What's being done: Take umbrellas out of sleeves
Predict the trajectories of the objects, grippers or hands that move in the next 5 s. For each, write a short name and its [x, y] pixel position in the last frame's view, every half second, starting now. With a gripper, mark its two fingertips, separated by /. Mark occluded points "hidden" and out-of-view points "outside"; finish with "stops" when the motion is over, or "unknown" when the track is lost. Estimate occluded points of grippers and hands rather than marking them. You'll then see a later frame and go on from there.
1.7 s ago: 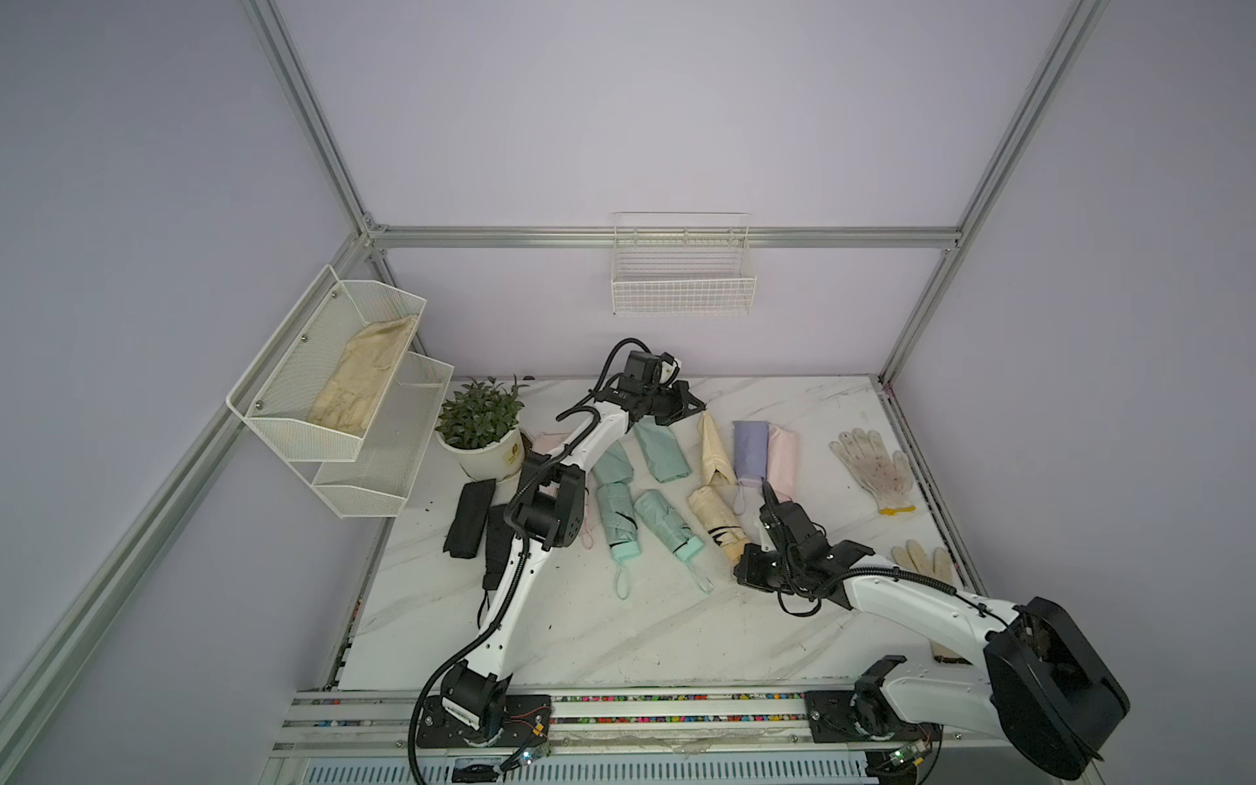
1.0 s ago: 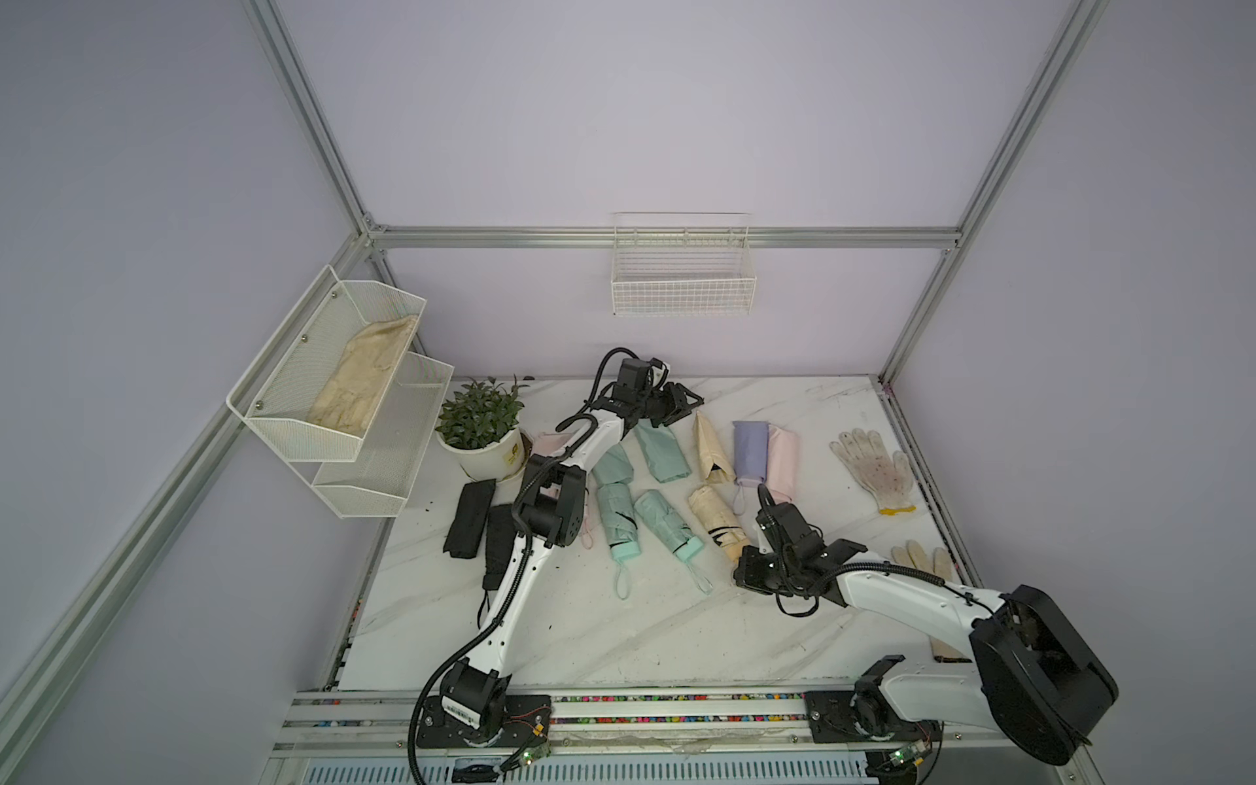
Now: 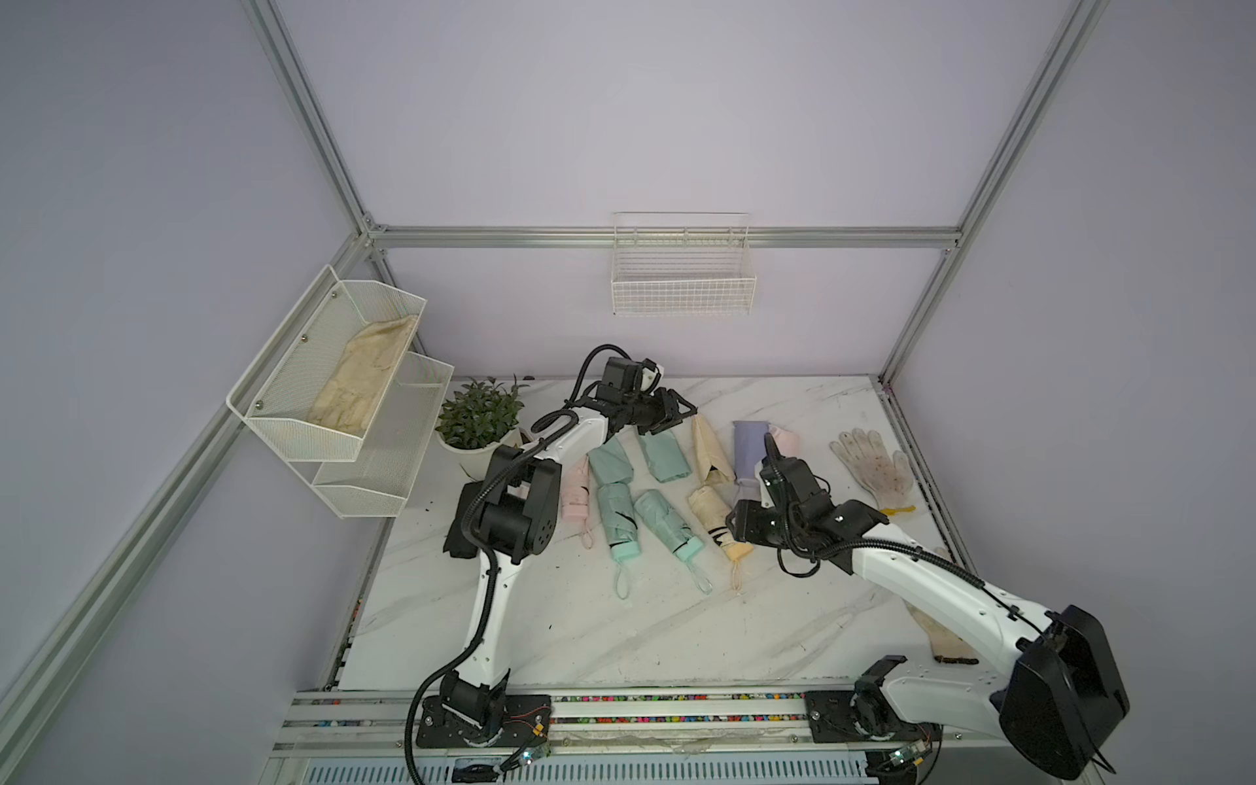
robot's left gripper: [684, 419]/[697, 410] [690, 462]/[705, 456] [685, 470]/[700, 464] [684, 473]/[699, 466] [703, 450]/[718, 445] [706, 439]/[722, 434] [703, 456]/[718, 451] stops
robot's right gripper: [728, 520]/[751, 524] [732, 512]/[752, 516] [735, 534]/[751, 539] [729, 531]/[743, 536] [743, 496]/[758, 501] [746, 482]/[763, 488] [743, 488]/[757, 493] [746, 504]/[755, 508] [746, 511]/[752, 514] stops

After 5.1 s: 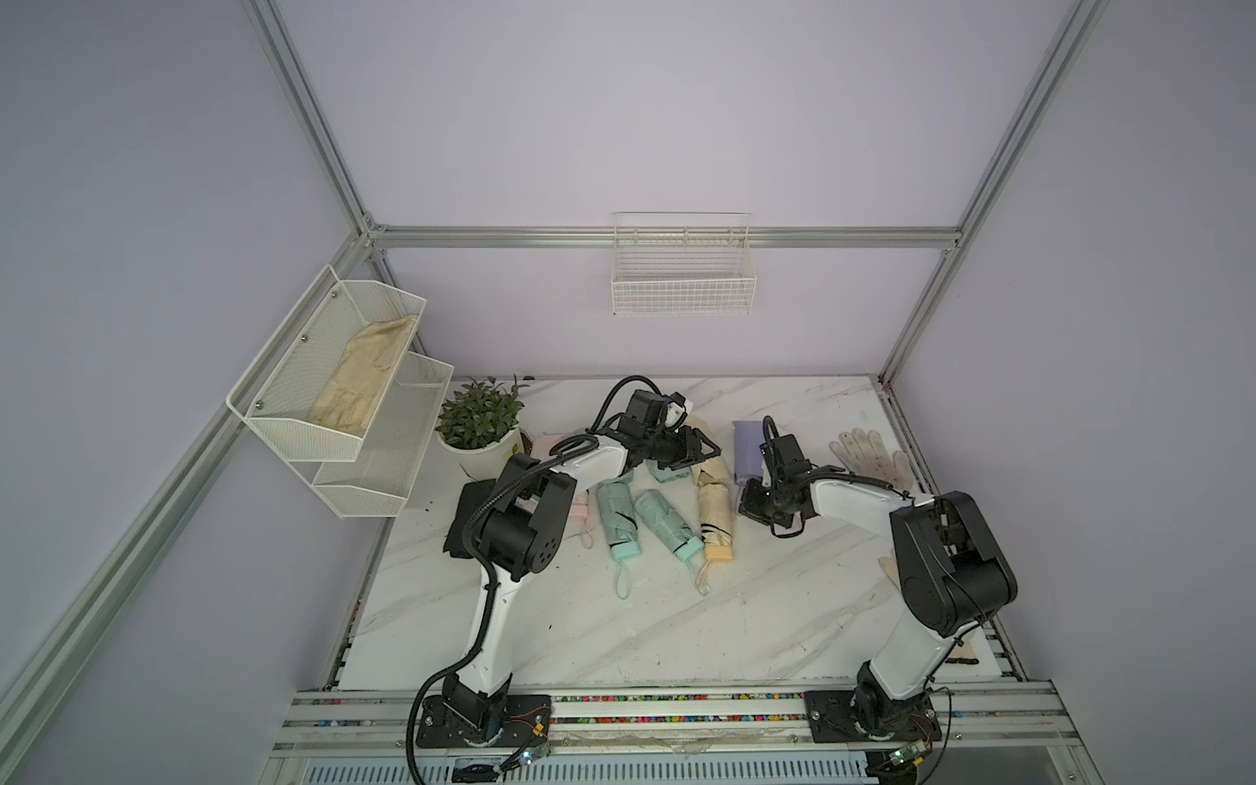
purple umbrella: [750, 461] [750, 461] [750, 461] [750, 461] [751, 466] [755, 483] [760, 496] [765, 512] stops
purple sleeve: [750, 451] [750, 451] [750, 451] [750, 451] [750, 458] [753, 475] [756, 489] [761, 506] stops
robot's left gripper: [706, 457]/[720, 452] [706, 460]/[720, 454] [709, 466]/[723, 460] [708, 468]/[723, 462] [708, 467]/[723, 462] [721, 463]/[737, 458] [716, 467]/[734, 465] [734, 483]/[753, 483] [740, 478]/[758, 478] [741, 502]/[759, 502] [738, 513]/[759, 515]
robot's right gripper: [745, 511]/[745, 511] [751, 512]/[751, 512] [743, 510]/[750, 513] [745, 513]/[746, 513] [752, 518]/[753, 518] [762, 529]/[763, 530] [769, 538]/[769, 538] [770, 563]/[770, 564] [766, 577]/[769, 579] stops

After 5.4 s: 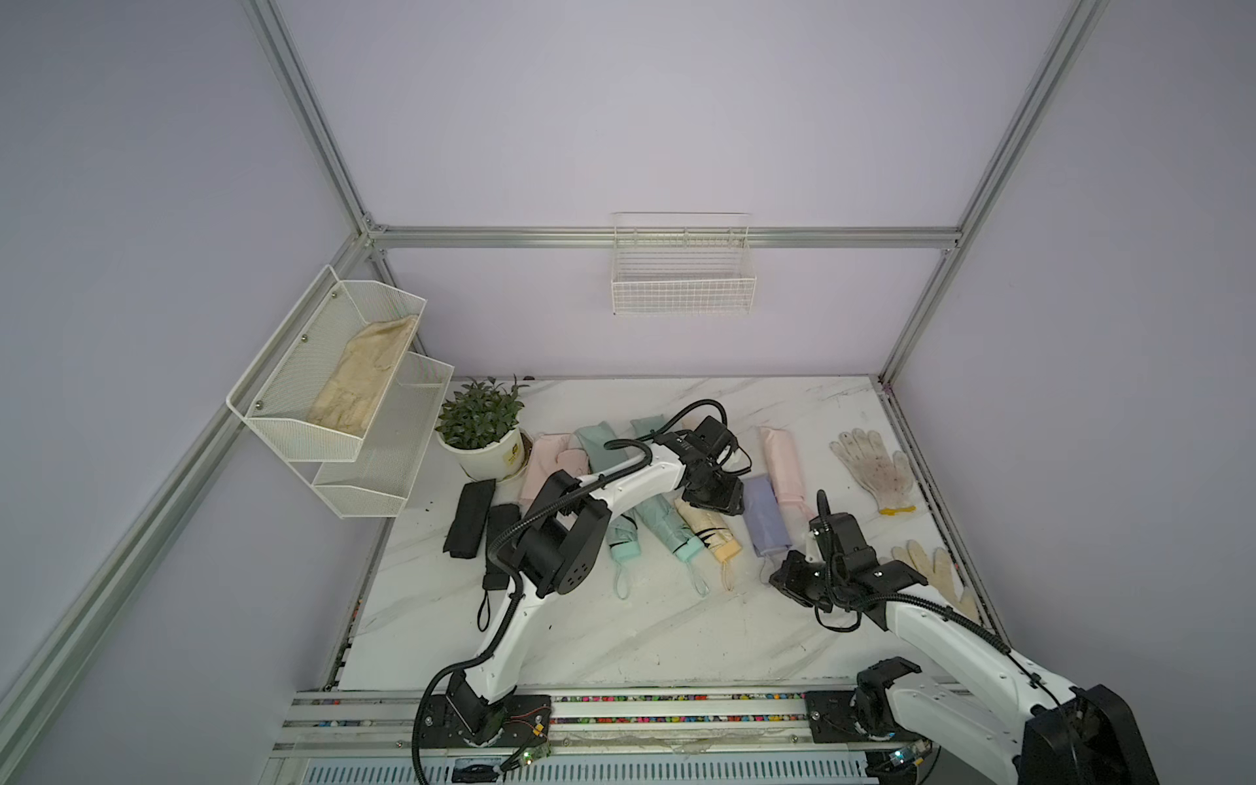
robot's left gripper: [721, 507]/[744, 511] [733, 492]/[755, 493] [727, 484]/[747, 481] [737, 483]/[749, 479] [736, 483]/[746, 480] [741, 481]/[742, 481] [740, 477]/[740, 476] [744, 457]/[745, 456] stops
robot's right gripper: [770, 580]/[774, 583] [770, 580]/[775, 583] [770, 577]/[775, 579] [770, 577]/[774, 580] [770, 577]/[774, 580] [770, 576]/[774, 578] [770, 574]/[774, 577] [769, 589]/[773, 591] [763, 561]/[782, 573] [760, 548]/[780, 555] [757, 551]/[775, 557]

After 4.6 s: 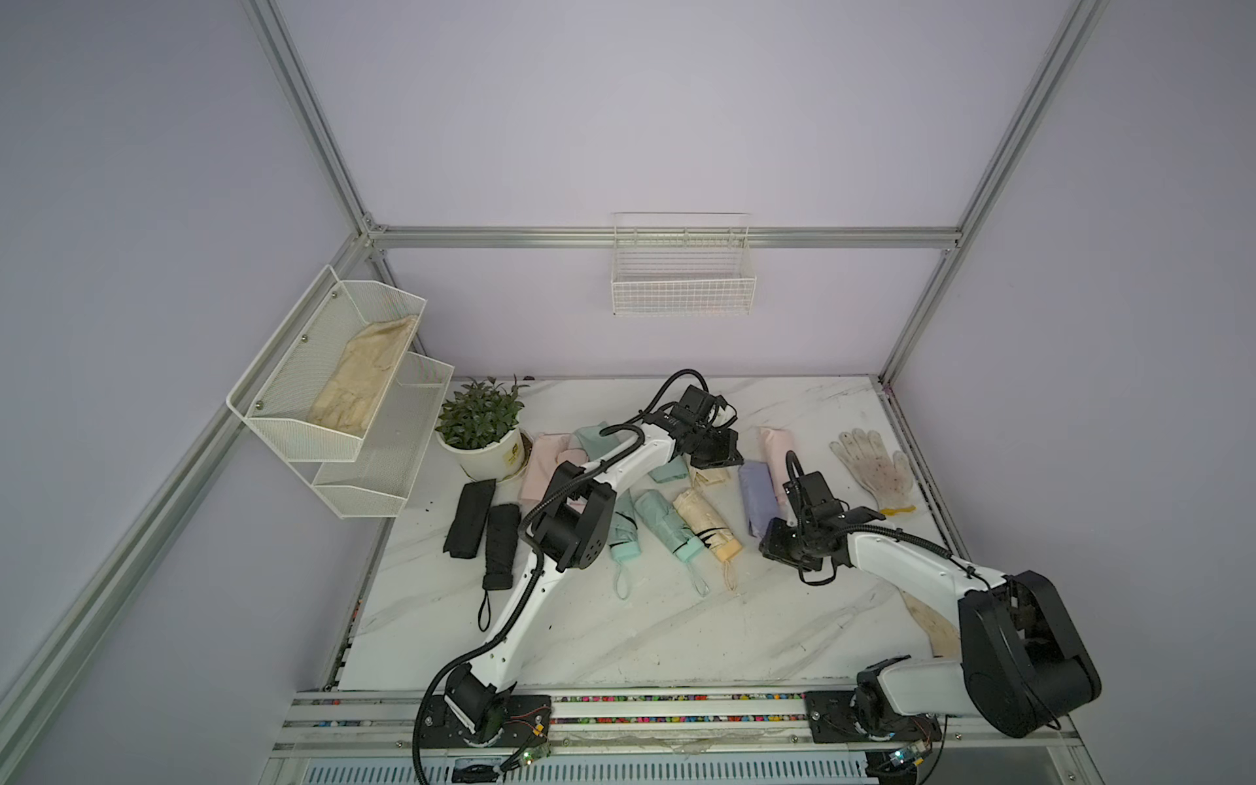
robot's right gripper: [759, 547]/[779, 554] [758, 555]/[775, 561] [758, 570]/[764, 572] [756, 576]/[756, 576] [747, 564]/[774, 574] [757, 551]/[791, 562] [748, 553]/[772, 560] [755, 570]/[755, 570] stops

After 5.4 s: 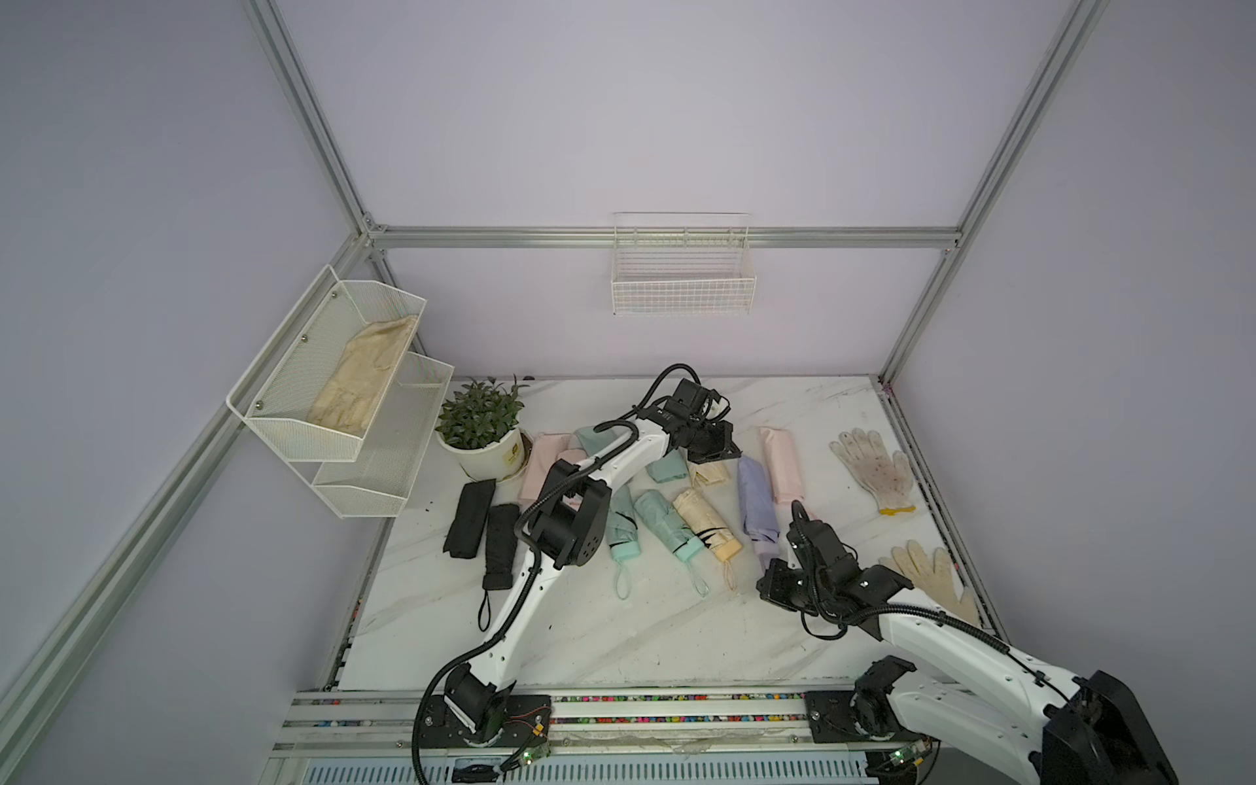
purple sleeve: [756, 495] [748, 471] [750, 452] [748, 446] [738, 442] stops
robot's left gripper: [739, 452]/[740, 452] [736, 430]/[737, 430] [737, 409]/[738, 409] [729, 406]/[729, 405] [708, 409]/[726, 396] [714, 395]/[736, 386] [701, 468]/[725, 465] [694, 492]/[720, 493] [694, 498]/[719, 499] stops
robot's right gripper: [758, 587]/[758, 587] [758, 597]/[759, 597] [758, 597]/[759, 597] [756, 594]/[757, 594] [754, 591]/[755, 591] [752, 575]/[769, 583] [752, 551]/[778, 561] [745, 542]/[787, 552] [737, 525]/[778, 532] [740, 521]/[770, 528] [735, 503]/[760, 509]

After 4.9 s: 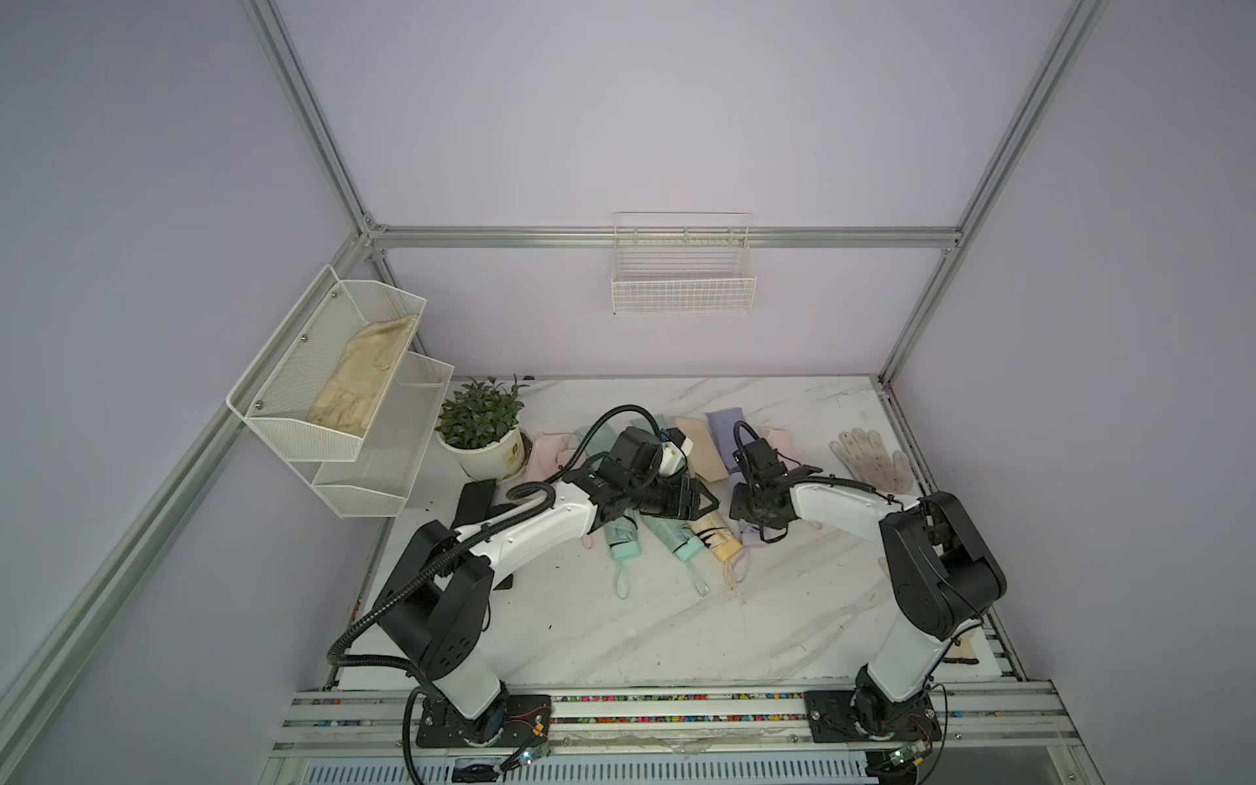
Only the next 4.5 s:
pink umbrella in sleeve: [783, 469] [783, 469] [783, 469] [782, 470] [782, 486] [789, 509] [798, 525] stops
robot's left gripper: [692, 504]/[717, 505] [684, 500]/[709, 502] [682, 507]/[705, 508] [676, 510]/[700, 512] [683, 518]/[706, 517] [709, 495]/[731, 494] [746, 470]/[766, 468] [777, 497]/[797, 499] [762, 523]/[784, 530] [773, 582]/[793, 597]
robot's right gripper: [737, 507]/[762, 514] [731, 491]/[767, 500] [758, 462]/[801, 476] [769, 486]/[802, 497] [784, 514]/[809, 524] [783, 537]/[807, 550] [800, 551]/[825, 568] [797, 516]/[832, 539] [810, 484]/[839, 506] [814, 485]/[834, 502]

